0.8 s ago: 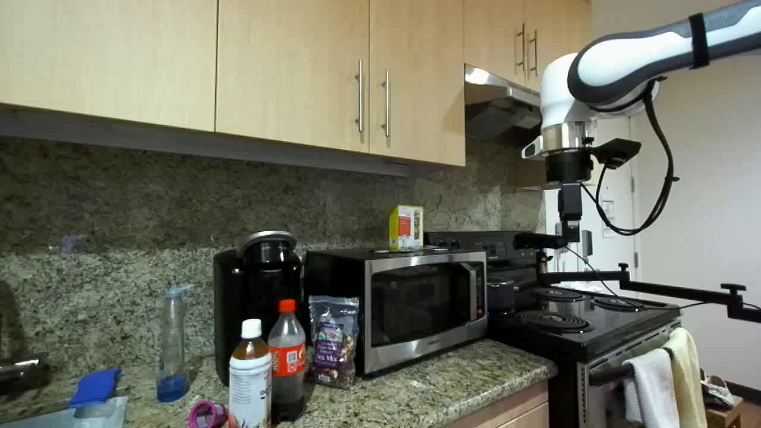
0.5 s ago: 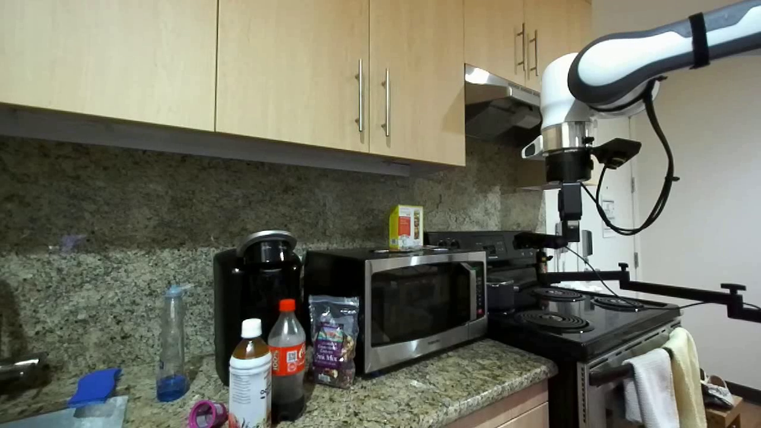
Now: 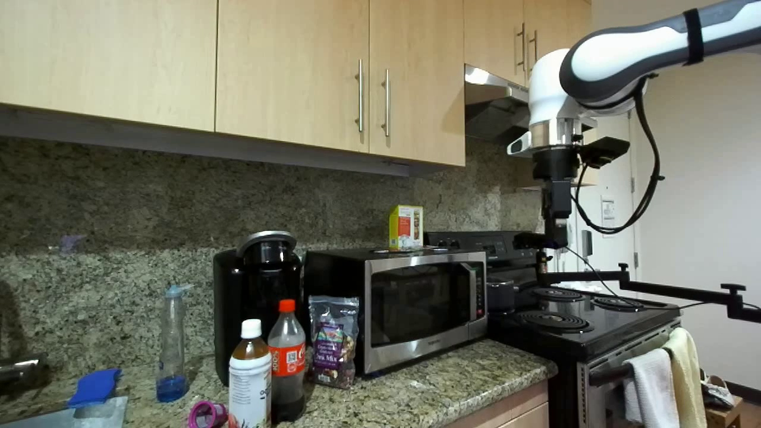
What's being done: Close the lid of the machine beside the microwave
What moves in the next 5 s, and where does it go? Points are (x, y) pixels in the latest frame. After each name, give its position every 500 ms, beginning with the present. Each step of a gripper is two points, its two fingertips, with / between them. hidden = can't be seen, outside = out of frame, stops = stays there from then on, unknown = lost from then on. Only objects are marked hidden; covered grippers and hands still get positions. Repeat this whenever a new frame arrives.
gripper: (552, 238)/(559, 241) (457, 226)/(470, 235) (381, 228)/(397, 243) (371, 224)/(387, 239) (304, 228)/(321, 247) (278, 209)/(289, 229) (269, 206)/(277, 227) (266, 211)/(274, 235) (288, 221)/(297, 240) (294, 254)/(300, 264) (293, 243)/(301, 253)

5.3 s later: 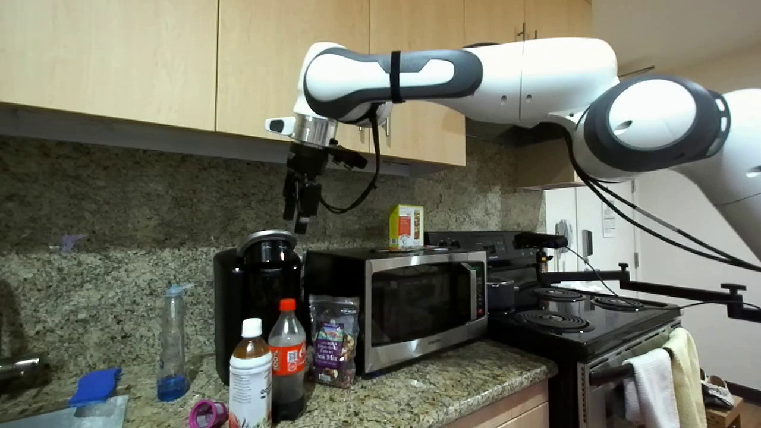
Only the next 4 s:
gripper: (289, 220)/(299, 233) (282, 237)/(293, 251) (271, 229)/(280, 247) (276, 226)/(284, 246) (283, 243)/(292, 263) (287, 260)/(299, 274) (303, 291)/(324, 293) (318, 282)/(342, 278) (334, 224)/(359, 218)

